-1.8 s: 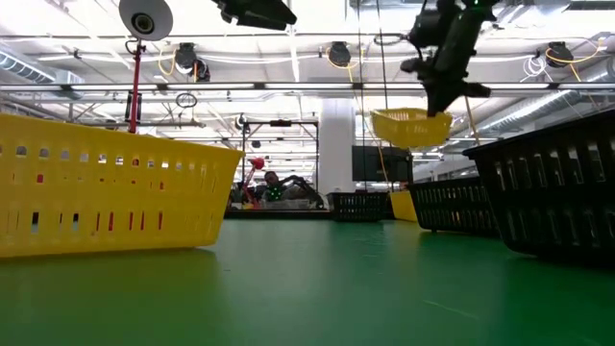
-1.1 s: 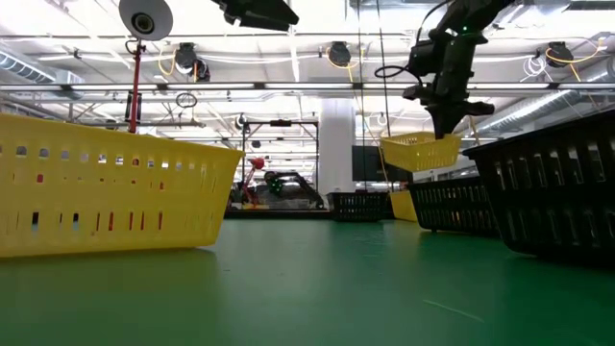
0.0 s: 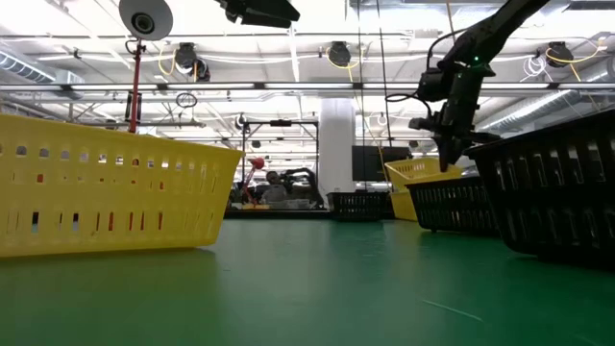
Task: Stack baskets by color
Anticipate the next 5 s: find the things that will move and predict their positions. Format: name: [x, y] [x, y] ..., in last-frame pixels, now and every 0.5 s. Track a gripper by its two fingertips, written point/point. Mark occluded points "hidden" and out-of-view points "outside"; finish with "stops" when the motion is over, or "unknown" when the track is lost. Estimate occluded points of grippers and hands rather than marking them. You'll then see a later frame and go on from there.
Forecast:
yellow plastic basket: [424, 177] [418, 176] [416, 176] [415, 178] [418, 187] [419, 202] stops
robot's right gripper: [444, 169]/[445, 169] [439, 168]/[440, 168] [435, 168]/[435, 168] [437, 173]/[437, 173] [435, 173]/[438, 174] [429, 165]/[434, 167] [398, 151]/[399, 152] [414, 183]/[414, 183] [408, 190]/[408, 190] [404, 188]/[404, 188] [394, 174]/[394, 174]

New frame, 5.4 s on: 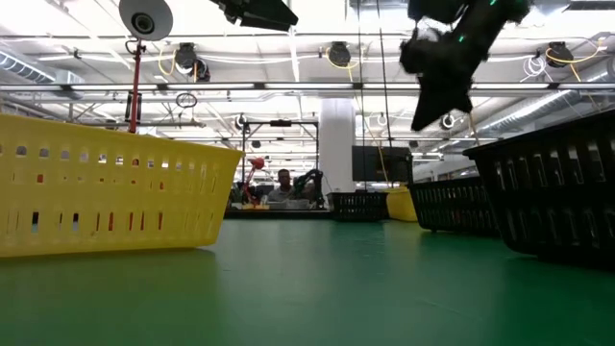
black plastic basket: [463, 206] [463, 206] [463, 206] [463, 206] [463, 206] [465, 206] [467, 200] [433, 172] [399, 144] [404, 123] [409, 101]
robot's left gripper: [291, 29]/[298, 24] [288, 41]/[292, 35] [282, 51]/[286, 42] [281, 47]/[282, 38] [282, 45]/[284, 35] [295, 47]/[298, 34] [312, 51]/[313, 40] [336, 35]/[348, 27] [352, 45]/[372, 35] [355, 51]/[380, 42] [355, 86]/[386, 71]
robot's right gripper: [415, 132]/[415, 132] [451, 92]/[451, 92] [469, 87]/[469, 87] [498, 121]/[499, 122] [510, 164]/[520, 169] [516, 180]/[526, 182] [510, 193]/[511, 193] [438, 163]/[438, 163] [416, 130]/[416, 130] [419, 102]/[419, 102] [431, 83]/[431, 83]

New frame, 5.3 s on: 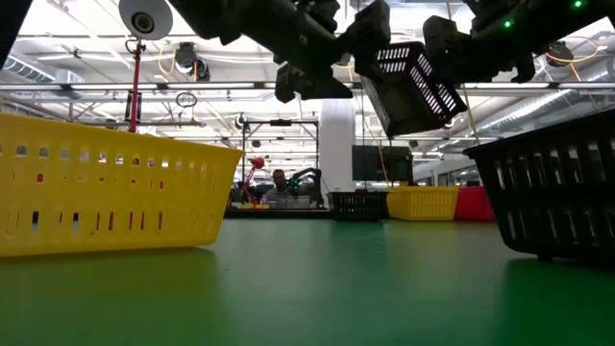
black plastic basket: [412, 88] [406, 85] [399, 82] [386, 78] [363, 64] [333, 44] [310, 28] [307, 50] [332, 99] [347, 128] [353, 145]
robot's left gripper: [354, 93]/[384, 78] [366, 93]/[382, 85] [369, 92]/[370, 91] [362, 94]/[363, 94] [339, 75]/[340, 74] [305, 57]/[306, 57] [282, 36]/[283, 35] [287, 56]/[288, 56] [322, 109]/[323, 108] [331, 142]/[332, 142] [330, 149]/[331, 149]
robot's right gripper: [433, 80]/[433, 80] [428, 74]/[429, 74] [417, 71]/[423, 73] [391, 54]/[411, 69] [395, 25]/[408, 47] [411, 39]/[409, 58] [433, 71]/[419, 79] [437, 75]/[419, 79] [443, 86]/[423, 86] [444, 89]/[424, 89] [449, 97]/[429, 95]

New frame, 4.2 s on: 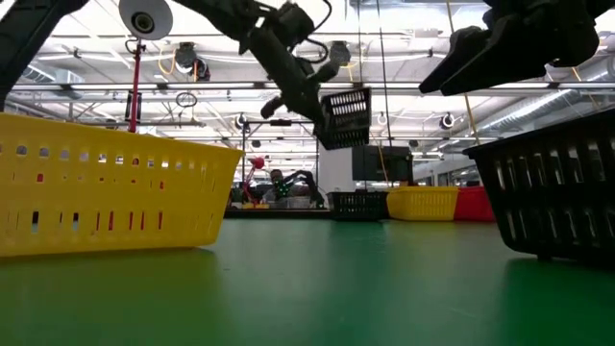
black plastic basket: [343, 118] [349, 135] [353, 149] [355, 157] [357, 171] [357, 201] stops
robot's left gripper: [324, 124]/[324, 123] [329, 145]/[330, 144] [331, 158]/[332, 158] [332, 164]/[333, 163] [331, 168]/[332, 167] [326, 169]/[336, 164] [332, 115]/[341, 110] [344, 93]/[350, 88] [294, 78]/[297, 72] [285, 79]/[286, 72] [280, 81]/[280, 74]
robot's right gripper: [443, 87]/[424, 87] [449, 96]/[428, 94] [447, 94]/[428, 93] [446, 93]/[425, 90] [447, 93]/[425, 90] [447, 93]/[425, 90] [442, 95]/[425, 92] [392, 133]/[394, 130] [366, 184]/[366, 184] [372, 194]/[372, 194] [365, 181]/[365, 181]

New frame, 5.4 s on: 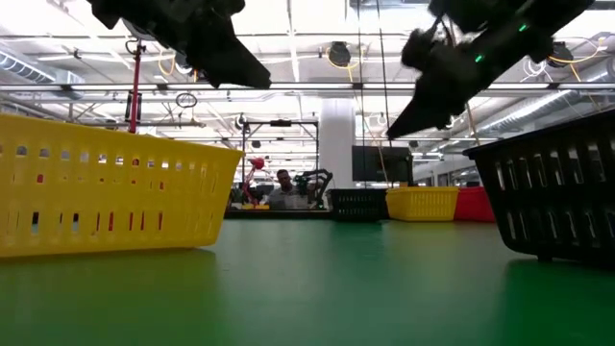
red plastic basket: [108, 197] [108, 197] [108, 197] [108, 197] [108, 197] [108, 197] [118, 196] [170, 193] [233, 163] [266, 157] [278, 170]
robot's left gripper: [271, 85]/[270, 78] [224, 57]/[213, 40] [151, 133]/[137, 126] [123, 160]/[108, 158] [117, 177]/[105, 178] [131, 180]/[129, 180] [140, 187]/[131, 190] [160, 175]/[159, 176] [229, 115]/[229, 115] [245, 131]/[245, 131] [254, 149]/[254, 149]
robot's right gripper: [388, 136]/[388, 136] [415, 97]/[415, 97] [417, 96]/[417, 96] [417, 96]/[417, 96] [418, 97]/[418, 97] [418, 96]/[418, 96] [417, 96]/[417, 96] [412, 98]/[412, 98] [380, 69]/[380, 69] [331, 72]/[333, 75] [306, 117]/[309, 116]

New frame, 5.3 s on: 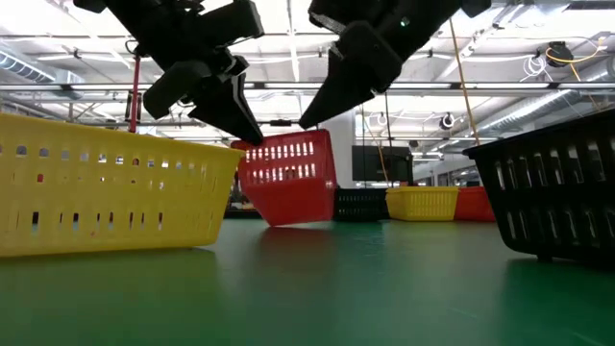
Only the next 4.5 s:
red plastic basket: [285, 178] [288, 180] [290, 182] [308, 174] [341, 111] [380, 64] [413, 63] [445, 64] [456, 102] [469, 142]
robot's left gripper: [262, 143]/[262, 143] [268, 138]/[268, 138] [279, 128]/[278, 129] [267, 93]/[271, 92] [256, 74]/[261, 71] [259, 81]/[264, 77] [266, 89]/[269, 82] stops
robot's right gripper: [309, 124]/[311, 123] [318, 143]/[318, 143] [322, 146]/[322, 146] [340, 150]/[340, 150] [375, 80]/[374, 80] [420, 35]/[419, 35] [447, 28]/[447, 28] [470, 38]/[470, 37] [472, 61]/[472, 61] [494, 123]/[494, 122]

